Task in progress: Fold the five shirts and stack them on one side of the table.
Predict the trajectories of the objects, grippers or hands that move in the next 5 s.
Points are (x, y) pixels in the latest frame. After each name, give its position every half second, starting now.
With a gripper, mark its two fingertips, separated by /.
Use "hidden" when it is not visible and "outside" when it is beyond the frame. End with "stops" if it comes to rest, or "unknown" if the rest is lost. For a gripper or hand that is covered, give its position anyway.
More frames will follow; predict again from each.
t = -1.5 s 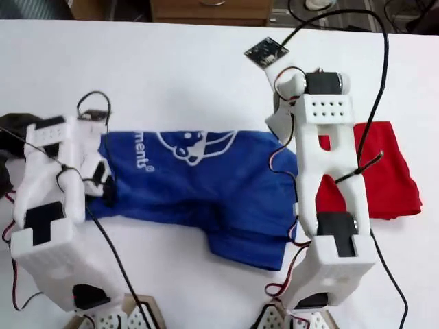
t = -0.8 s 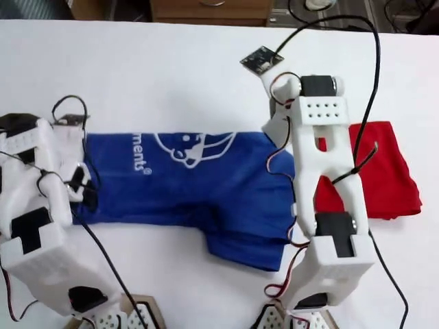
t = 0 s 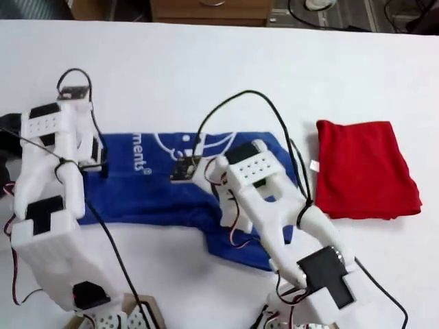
left gripper: (106, 178)/(101, 178) (107, 178)/(102, 178) (108, 179)/(103, 179) (108, 179)/(104, 179) (108, 179)/(104, 179) (109, 179)/(104, 179) (113, 180)/(108, 179) (122, 188)/(117, 187) (127, 198)/(122, 197) (117, 189)/(112, 188) (123, 179)/(118, 179)
right gripper: (244, 220)/(249, 217) (242, 224)/(248, 219) (241, 228)/(247, 222) (241, 230)/(248, 222) (241, 235)/(248, 226) (238, 241)/(246, 231) (250, 218)/(263, 207) (267, 174)/(281, 165) (271, 162)/(278, 157) (276, 158)/(282, 155) (245, 195)/(250, 192)

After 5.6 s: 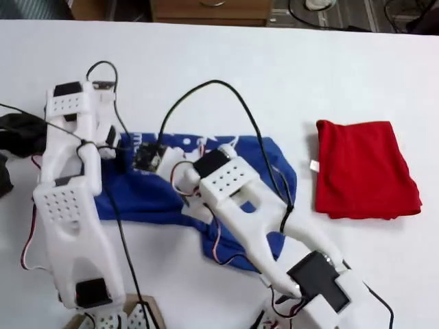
blue printed shirt: (198, 191) (195, 189) (194, 189) (193, 190) (192, 191) (192, 192) (193, 193) (194, 192) (194, 192) (190, 192) (186, 192)
left gripper: (124, 174)/(119, 173) (112, 168)/(107, 168) (112, 169)/(107, 169) (112, 169)/(107, 169) (112, 168)/(107, 168) (114, 167)/(109, 167) (116, 167)/(111, 166) (118, 173)/(113, 172) (119, 178)/(115, 178) (115, 210)/(110, 209) (107, 209)/(102, 208)
right gripper: (212, 215)/(217, 208) (209, 216)/(214, 208) (209, 216)/(214, 208) (209, 220)/(215, 212) (213, 224)/(221, 214) (240, 205)/(253, 192) (262, 188)/(280, 174) (270, 180)/(287, 166) (278, 171)/(295, 159) (265, 203)/(280, 189) (261, 235)/(273, 218)

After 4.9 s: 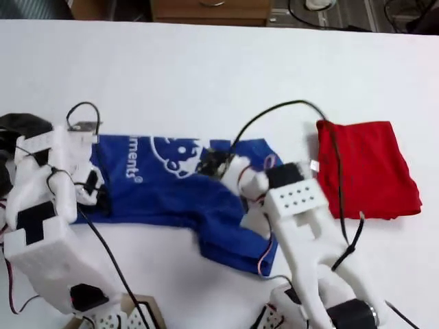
blue printed shirt: (187, 192) (185, 192) (185, 192) (185, 192) (184, 192) (182, 186) (180, 182) (177, 177) stops
left gripper: (109, 215)/(104, 214) (99, 186)/(94, 186) (99, 182)/(94, 181) (99, 182)/(94, 181) (93, 174)/(89, 173) (96, 181)/(91, 180) (96, 181)/(91, 180) (96, 181)/(91, 180) (96, 181)/(91, 180) (97, 181)/(92, 181) (100, 184)/(95, 183)
right gripper: (264, 228)/(277, 212) (247, 260)/(257, 240) (245, 262)/(252, 246) (243, 258)/(248, 250) (240, 252)/(244, 246) (241, 221)/(245, 217) (248, 194)/(253, 190) (256, 167)/(261, 163) (260, 158)/(267, 154) (256, 171)/(265, 163) (248, 172)/(258, 160)

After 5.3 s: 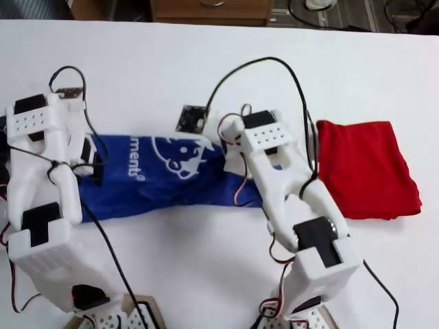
left gripper: (102, 186)/(97, 185) (102, 186)/(97, 185) (93, 185)/(88, 184) (90, 185)/(85, 184) (88, 184)/(83, 183) (88, 184)/(83, 183) (88, 184)/(83, 183) (88, 184)/(84, 183) (89, 173)/(84, 173) (94, 175)/(88, 175) (97, 177)/(92, 177)
right gripper: (244, 173)/(254, 158) (243, 167)/(257, 152) (230, 173)/(245, 158) (225, 171)/(241, 156) (225, 176)/(240, 160) (215, 191)/(228, 175) (215, 184)/(230, 169) (215, 187)/(229, 172) (235, 185)/(251, 170) (269, 201)/(289, 185) (287, 213)/(308, 197)

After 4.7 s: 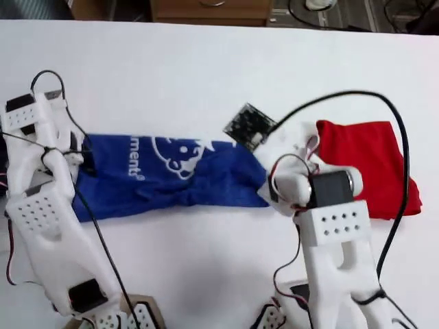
blue printed shirt: (175, 175) (171, 176) (156, 178) (174, 175) (198, 173) (208, 172) (212, 172) stops
left gripper: (96, 177)/(91, 177) (90, 178)/(85, 178) (67, 178)/(62, 179) (133, 154)/(128, 154) (200, 153)/(195, 151) (234, 157)/(229, 154) (248, 165)/(244, 162) (249, 170)/(243, 166) (253, 171)/(242, 163) (250, 165)/(234, 154) (236, 142)/(218, 135)
right gripper: (284, 209)/(305, 193) (289, 214)/(310, 197) (292, 212)/(312, 197) (295, 212)/(316, 203) (303, 204)/(325, 201) (312, 199)/(333, 199) stops

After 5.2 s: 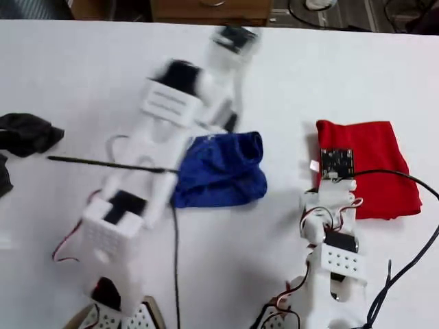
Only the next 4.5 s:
left gripper: (230, 132)/(212, 127) (109, 126)/(87, 130) (98, 135)/(76, 138) (86, 144)/(65, 146) (80, 149)/(58, 151) stops
right gripper: (312, 199)/(333, 199) (278, 193)/(300, 184) (258, 181)/(274, 174) (239, 170)/(249, 164) (228, 160)/(235, 155) (229, 159)/(235, 155) (232, 166)/(237, 162) (240, 176)/(245, 172) (248, 185)/(254, 181) (253, 191)/(259, 187)

